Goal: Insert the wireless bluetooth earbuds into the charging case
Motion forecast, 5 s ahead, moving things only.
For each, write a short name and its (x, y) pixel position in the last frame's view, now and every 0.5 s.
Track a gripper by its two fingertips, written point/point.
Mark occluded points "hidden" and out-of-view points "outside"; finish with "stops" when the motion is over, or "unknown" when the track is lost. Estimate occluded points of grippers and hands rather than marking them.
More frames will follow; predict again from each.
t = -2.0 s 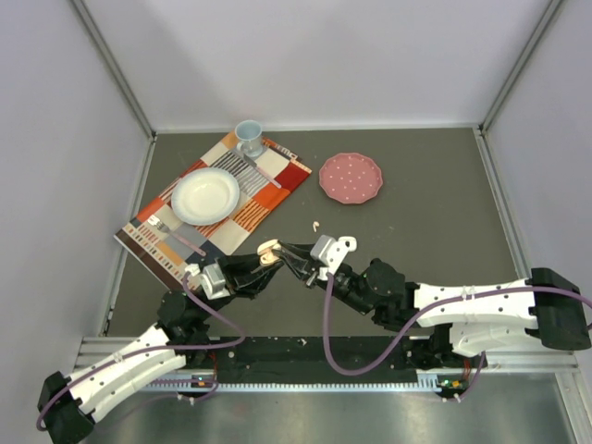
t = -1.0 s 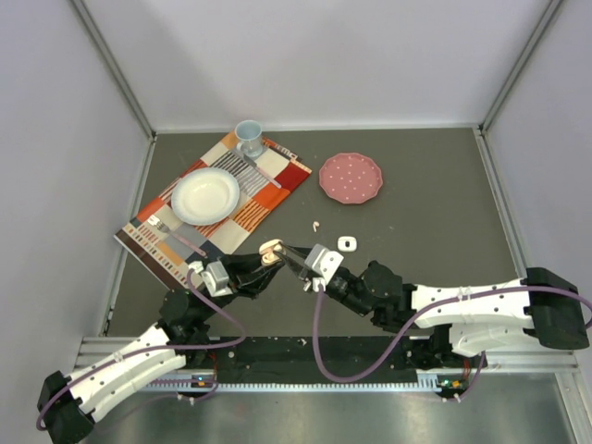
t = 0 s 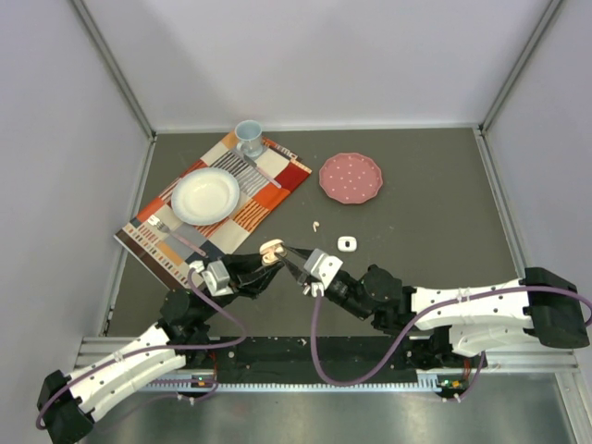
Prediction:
robot's right gripper: (276, 252)/(280, 246) (274, 256)/(284, 240) (278, 254)/(288, 240) (288, 245)/(289, 244) (277, 254)/(277, 254) (272, 249)/(272, 248) (279, 255)/(284, 246) (272, 250)/(280, 238) (273, 244)/(277, 239) (274, 251)/(276, 246) (274, 255)/(280, 241)

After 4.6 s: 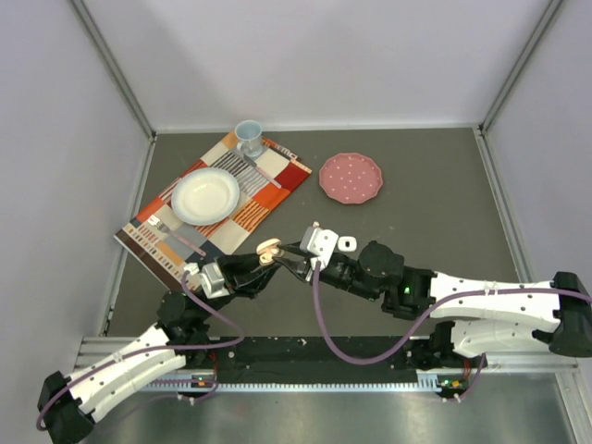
pale pink charging case: (269, 252) (269, 251) (269, 251) (270, 251) (272, 254) (274, 256) (274, 257) (269, 253) (262, 247) (254, 249) (258, 253)
pale pink earbud: (276, 253) hidden hidden hidden hidden (279, 256) hidden (276, 254) (269, 247) (261, 249) (265, 253)
robot's left gripper: (278, 250)/(283, 258) (278, 249)/(283, 258) (278, 249)/(283, 258) (279, 250)/(284, 259) (280, 253)/(285, 261) (281, 255)/(286, 263) (281, 255)/(286, 264) (279, 253)/(284, 262) (269, 244)/(275, 252) (257, 247)/(263, 254) (264, 253)/(270, 260)
robot's right gripper: (273, 255)/(277, 247) (275, 250)/(279, 241) (274, 249)/(275, 247) (276, 250)/(277, 249) (276, 256)/(278, 249) (277, 257)/(278, 252) (281, 264)/(287, 244) (290, 264)/(302, 232) (322, 195)/(353, 186) (323, 203)/(354, 209) (317, 211)/(343, 223)

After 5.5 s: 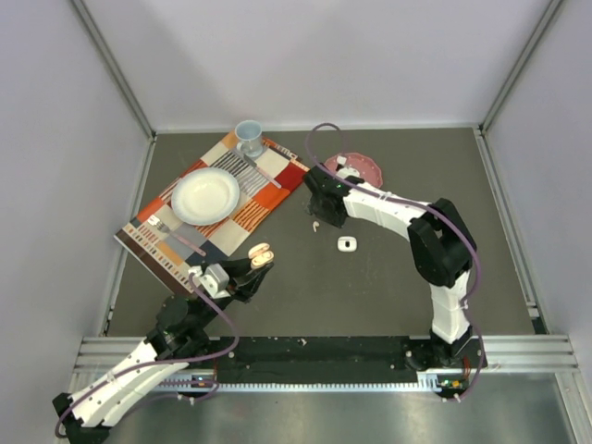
pale pink earbud: (315, 226) (315, 226) (315, 226) (315, 226) (315, 226) (315, 227) (314, 229) (313, 228) (312, 219) (304, 223) (281, 236)
robot's left gripper: (265, 255)/(271, 262) (265, 255)/(271, 262) (265, 255)/(271, 262) (264, 254)/(270, 260) (263, 253)/(270, 260) (263, 253)/(269, 259) (262, 252)/(269, 259) (261, 251)/(268, 257) (259, 245)/(265, 252) (267, 245)/(273, 252) (269, 242)/(275, 250)
robot's right gripper: (314, 215)/(331, 222) (311, 218)/(326, 224) (313, 221)/(324, 225) (314, 222)/(322, 225) (315, 223)/(321, 225) (316, 223)/(320, 225) (314, 225)/(317, 225) (310, 220)/(313, 220) (318, 207)/(321, 207) (309, 215)/(311, 214) (286, 231)/(288, 229)

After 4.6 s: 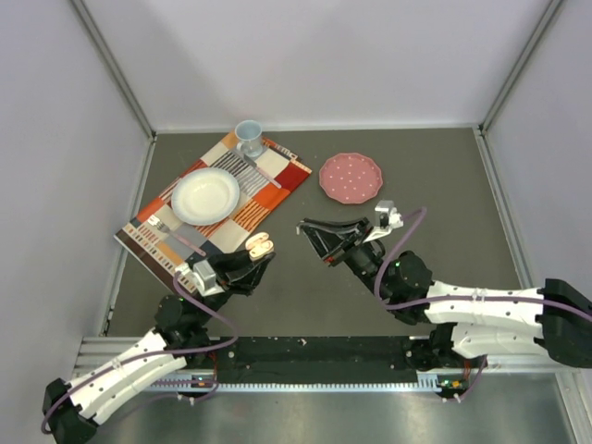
pale pink earbud: (298, 228) (275, 239) hidden hidden hidden hidden hidden hidden (249, 253) (254, 254) (262, 256)
robot's right gripper: (302, 222)/(304, 220) (278, 235)/(280, 232) (258, 241)/(260, 238) (253, 245)/(256, 242) (253, 243)/(255, 240) (252, 244)/(255, 242) (252, 244)/(254, 241) (251, 243)/(254, 240) (253, 245)/(263, 234) (258, 245)/(278, 222) (278, 227)/(309, 213)

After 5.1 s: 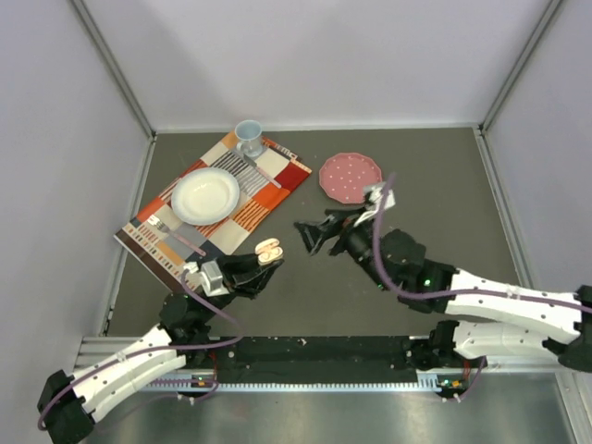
pale pink charging case: (268, 252) (281, 260) (291, 264) (294, 263) (295, 263) (294, 261) (293, 258) (291, 255) (310, 249) (332, 254) (331, 254)
pale pink earbud: (276, 253) (288, 263) (298, 266) (300, 265) hidden hidden hidden hidden hidden hidden hidden
pale pink earbud: (265, 257) (276, 265) (286, 268) (289, 267) hidden hidden hidden hidden hidden hidden hidden
robot's left gripper: (277, 250)/(282, 258) (288, 259)/(292, 268) (297, 264)/(301, 273) (300, 264)/(304, 273) (301, 261)/(304, 269) (302, 259)/(305, 267) (302, 256)/(306, 263) (300, 256)/(304, 261) (306, 251)/(312, 254) (336, 261)/(340, 261) (336, 259)/(339, 256)
robot's right gripper: (296, 219)/(326, 209) (318, 213)/(344, 212) (299, 223)/(323, 223) (286, 242)/(309, 239) (297, 251)/(320, 246) (310, 239)/(335, 236) (287, 244)/(314, 239) (287, 247)/(315, 242) (340, 218)/(370, 223) (350, 234)/(378, 240) (356, 235)/(384, 241)

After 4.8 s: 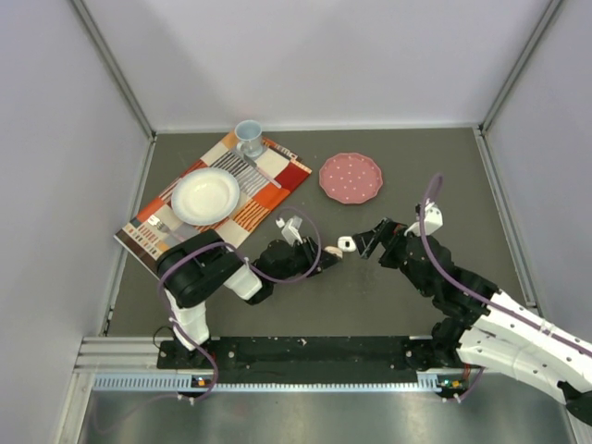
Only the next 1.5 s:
pale pink charging case: (333, 253) (326, 255) (321, 253) (320, 252)
robot's left gripper: (337, 259)/(341, 257) (329, 262)/(333, 259) (323, 262)/(332, 256) (311, 264)/(326, 258)

